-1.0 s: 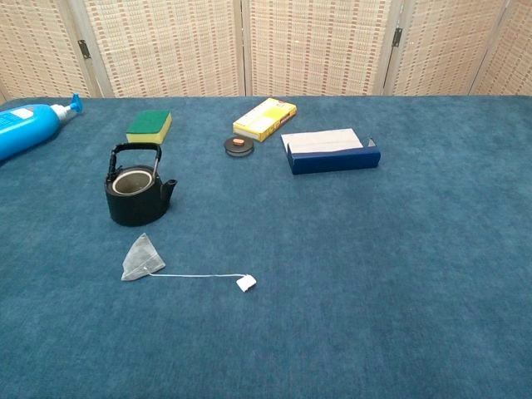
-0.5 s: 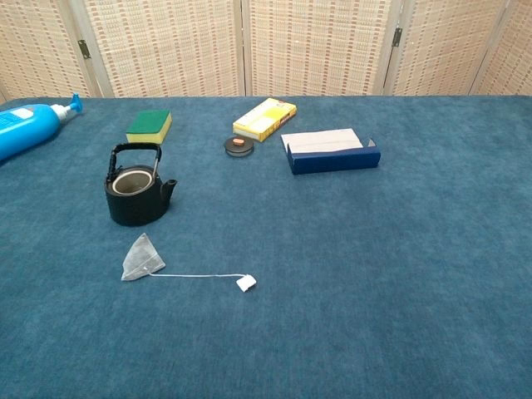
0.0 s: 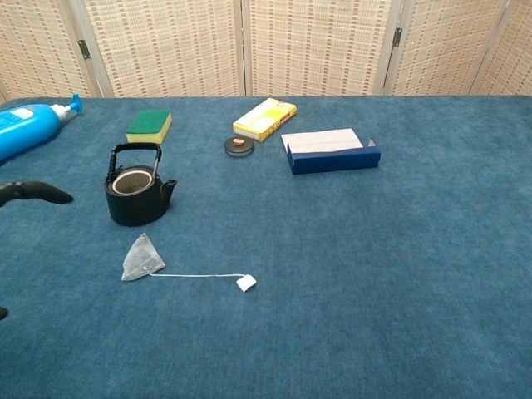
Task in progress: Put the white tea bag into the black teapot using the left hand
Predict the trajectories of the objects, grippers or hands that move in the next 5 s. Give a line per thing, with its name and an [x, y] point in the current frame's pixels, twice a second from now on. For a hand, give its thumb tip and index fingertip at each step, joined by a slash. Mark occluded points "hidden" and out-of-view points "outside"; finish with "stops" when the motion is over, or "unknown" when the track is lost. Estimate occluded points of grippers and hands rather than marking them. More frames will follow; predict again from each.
white tea bag with string and tag: [144, 260] [144, 260] [144, 260] [144, 260] [144, 260] [144, 260] [144, 260] [144, 260] [148, 254] [161, 219] [138, 170]
left robot hand: [7, 312]/[72, 199] [144, 305]/[170, 253] [209, 299]/[225, 266] [226, 291]/[239, 265] [232, 291]/[246, 267] [237, 293]/[246, 276] [240, 291]/[238, 282] [232, 283]/[224, 279] [217, 243]/[205, 240] [190, 144]/[174, 141] [167, 69]/[144, 72]

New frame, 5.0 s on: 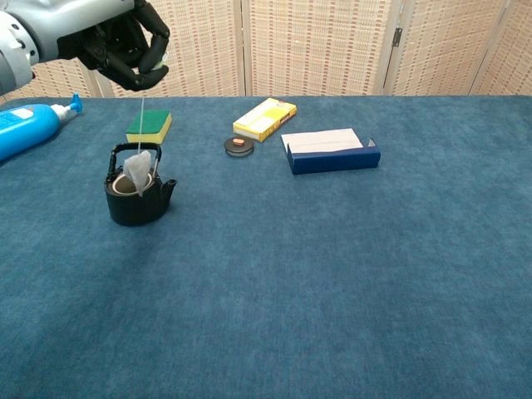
white tea bag with string and tag: [138, 170] [199, 164] [148, 162] [160, 180] [129, 172] [131, 182] [131, 182] [132, 186] [131, 191] stops
left robot hand: [167, 69]/[144, 72] [167, 66]/[145, 68] [153, 71]/[131, 72] [136, 89]/[116, 90] [121, 76]/[100, 76] [114, 116]/[92, 116] [114, 190]/[89, 194] [112, 225]/[86, 231] [111, 239]/[85, 244] [95, 249]/[121, 150] outside

